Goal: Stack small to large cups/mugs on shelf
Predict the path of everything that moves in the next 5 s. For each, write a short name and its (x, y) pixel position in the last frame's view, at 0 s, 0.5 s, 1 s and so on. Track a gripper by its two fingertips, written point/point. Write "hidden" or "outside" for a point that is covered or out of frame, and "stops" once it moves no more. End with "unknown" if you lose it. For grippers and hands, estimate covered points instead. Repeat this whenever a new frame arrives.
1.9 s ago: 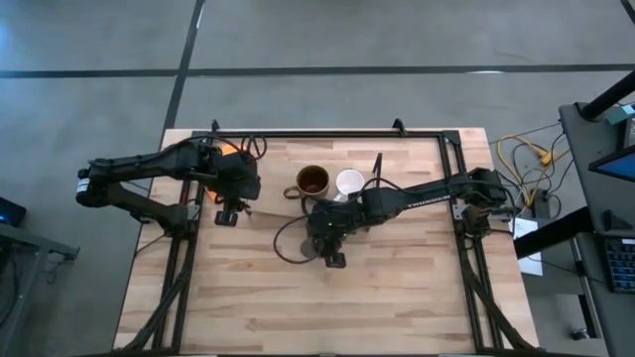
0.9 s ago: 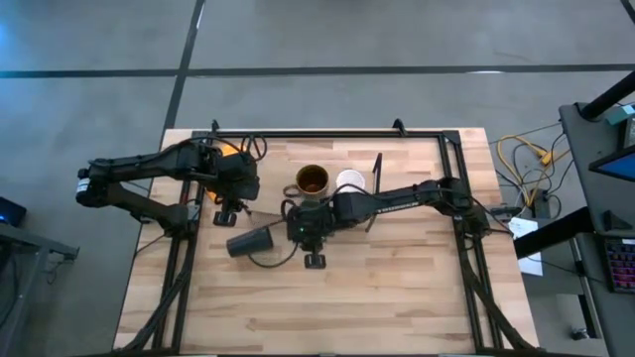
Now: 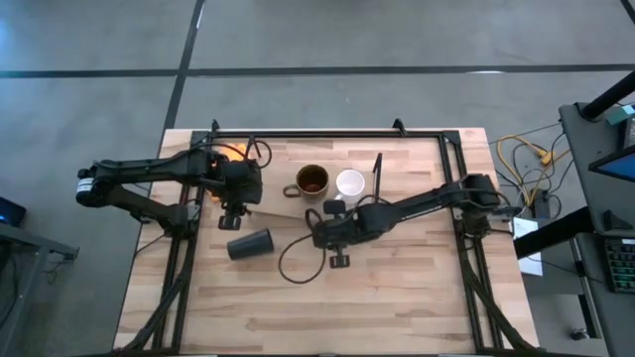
dark gray cup: (250, 245) (251, 253) (252, 267) (252, 285) (252, 295) (253, 290) (253, 270) (253, 259) (251, 257) (247, 258) (243, 254)
robot's left gripper: (254, 201)/(252, 209) (248, 213)/(250, 219) (241, 235)/(244, 240) (245, 271)/(247, 278) (244, 293)/(244, 295) (244, 308)/(244, 308) (235, 278)/(235, 279) (245, 257)/(245, 258) (247, 259)/(247, 259) (244, 258)/(245, 259) (227, 239)/(228, 240)
robot's right gripper: (323, 237)/(323, 234) (314, 235)/(313, 231) (308, 251)/(307, 249) (291, 270)/(291, 269) (278, 300)/(278, 300) (277, 304)/(278, 303) (275, 260)/(277, 259) (269, 246)/(271, 245) (266, 254)/(268, 253) (252, 267)/(252, 267) (251, 265)/(251, 265)

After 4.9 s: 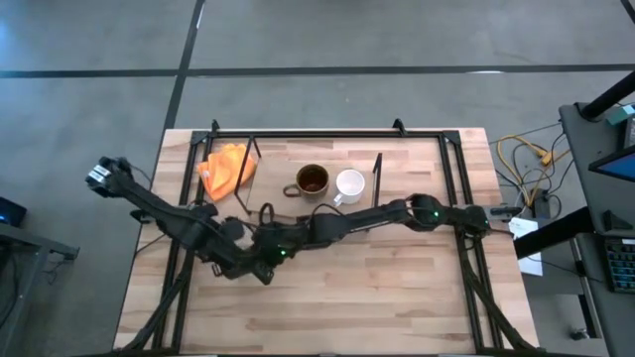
dark gray cup: (241, 261) (251, 229) (249, 210) (250, 196) (256, 191) (261, 193) (267, 197) (272, 201) (274, 196) (275, 190) (277, 183)
robot's left gripper: (227, 244)/(227, 244) (228, 230)/(228, 230) (240, 219)/(241, 220) (263, 212)/(263, 212) (276, 216)/(276, 217) (276, 211)/(277, 212) (273, 209)/(274, 209) (267, 201)/(267, 201) (271, 206)/(271, 206) (265, 203)/(265, 203) (251, 184)/(251, 184)
robot's right gripper: (251, 267)/(251, 267) (262, 234)/(262, 234) (267, 208)/(267, 208) (269, 201)/(269, 201) (272, 198)/(272, 198) (288, 197)/(288, 197) (283, 202)/(283, 202) (289, 204)/(289, 204) (281, 205)/(281, 205) (280, 200)/(280, 200) (274, 186)/(274, 185)

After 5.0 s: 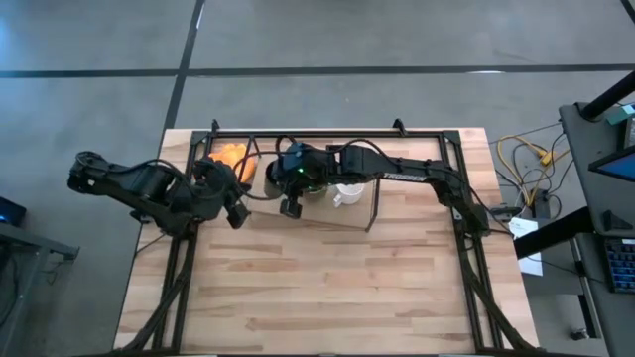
robot's right gripper: (274, 186)/(274, 185) (268, 183)/(268, 183) (274, 187)/(274, 187) (274, 184)/(274, 184) (273, 186)/(273, 186) (273, 189)/(273, 188) (272, 189)/(273, 187) (269, 191)/(269, 190) (264, 189)/(264, 189) (267, 210)/(267, 210) (268, 203)/(268, 203)

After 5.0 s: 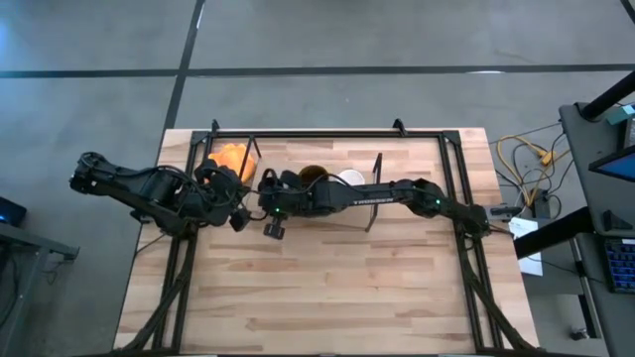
robot's left gripper: (251, 187)/(251, 187) (251, 186)/(251, 186) (251, 187)/(251, 187) (246, 191)/(246, 191) (237, 188)/(237, 188) (222, 178)/(222, 178) (220, 166)/(220, 166) (236, 169)/(236, 169) stops
robot's right gripper: (268, 203)/(268, 203) (270, 194)/(270, 194) (266, 195)/(266, 195) (274, 213)/(274, 213) (296, 214)/(296, 214) (317, 198)/(317, 198) (377, 178)/(377, 178) (396, 190)/(396, 190) (397, 201)/(397, 201) (399, 196)/(399, 196) (396, 203)/(396, 203)

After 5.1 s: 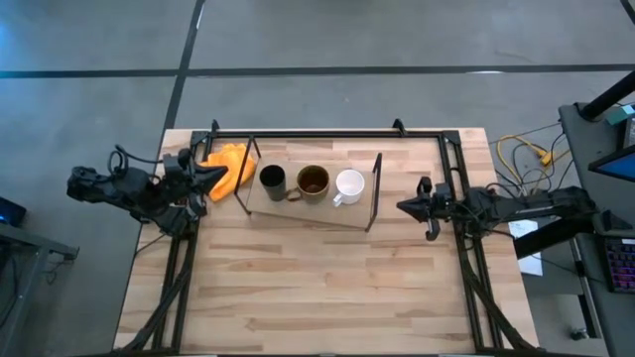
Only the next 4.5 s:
robot's left gripper: (232, 169)/(232, 169) (226, 171)/(226, 171) (228, 181)/(228, 181) (239, 201)/(239, 201) (247, 206)/(247, 206) stops

